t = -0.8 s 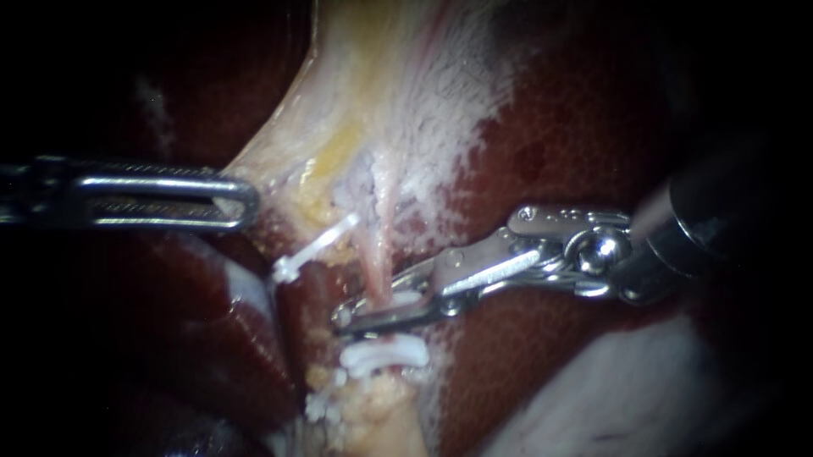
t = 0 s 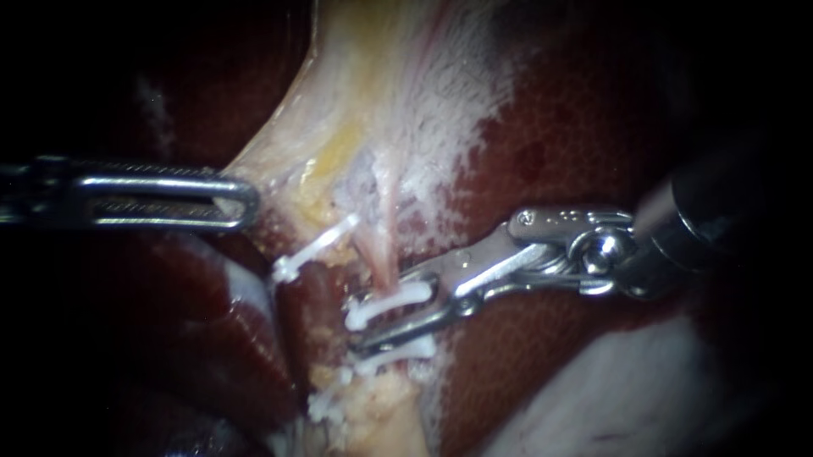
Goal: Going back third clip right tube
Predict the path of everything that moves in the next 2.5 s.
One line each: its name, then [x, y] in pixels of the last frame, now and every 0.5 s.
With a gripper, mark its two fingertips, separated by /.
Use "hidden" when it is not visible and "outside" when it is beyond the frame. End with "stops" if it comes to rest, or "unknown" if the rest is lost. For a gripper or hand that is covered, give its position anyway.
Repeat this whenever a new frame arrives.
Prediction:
left gripper: [253, 196]/[257, 208] [253, 196]/[257, 208] [252, 193]/[256, 206] [250, 188]/[254, 201] [252, 185]/[256, 198] [268, 187]/[272, 199]
right gripper: [352, 302]/[353, 349] [372, 268]/[379, 339] [420, 238]/[426, 322] [470, 230]/[481, 317] [496, 226]/[508, 314] [497, 230]/[508, 317]

